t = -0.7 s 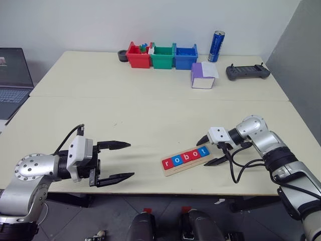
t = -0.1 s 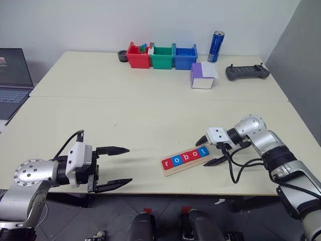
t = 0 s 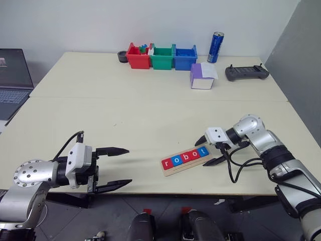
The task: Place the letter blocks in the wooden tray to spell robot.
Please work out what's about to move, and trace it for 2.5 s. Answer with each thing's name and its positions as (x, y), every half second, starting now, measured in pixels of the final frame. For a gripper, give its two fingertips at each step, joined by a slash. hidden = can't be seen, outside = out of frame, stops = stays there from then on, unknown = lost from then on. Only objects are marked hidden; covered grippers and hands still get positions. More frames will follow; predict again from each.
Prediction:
wooden tray: (187, 160) (185, 154) (184, 150) stops
red letter r block: (168, 164) (166, 154) (165, 148) (165, 146) stops
blue letter o block: (177, 160) (175, 153) (174, 148) stops
red letter b block: (186, 157) (185, 152) (184, 148) stops
red letter o block: (195, 154) (193, 150) stops
left gripper: (129, 151)/(132, 180) (128, 151)/(131, 179) (128, 149)/(130, 177) (127, 146)/(130, 173) (108, 128)/(115, 154) (92, 116)/(102, 141)
right gripper: (195, 146)/(203, 165) (195, 142)/(199, 161) (196, 141)/(198, 159) (199, 141)/(199, 160) (238, 132)/(237, 153) (274, 124)/(271, 146)

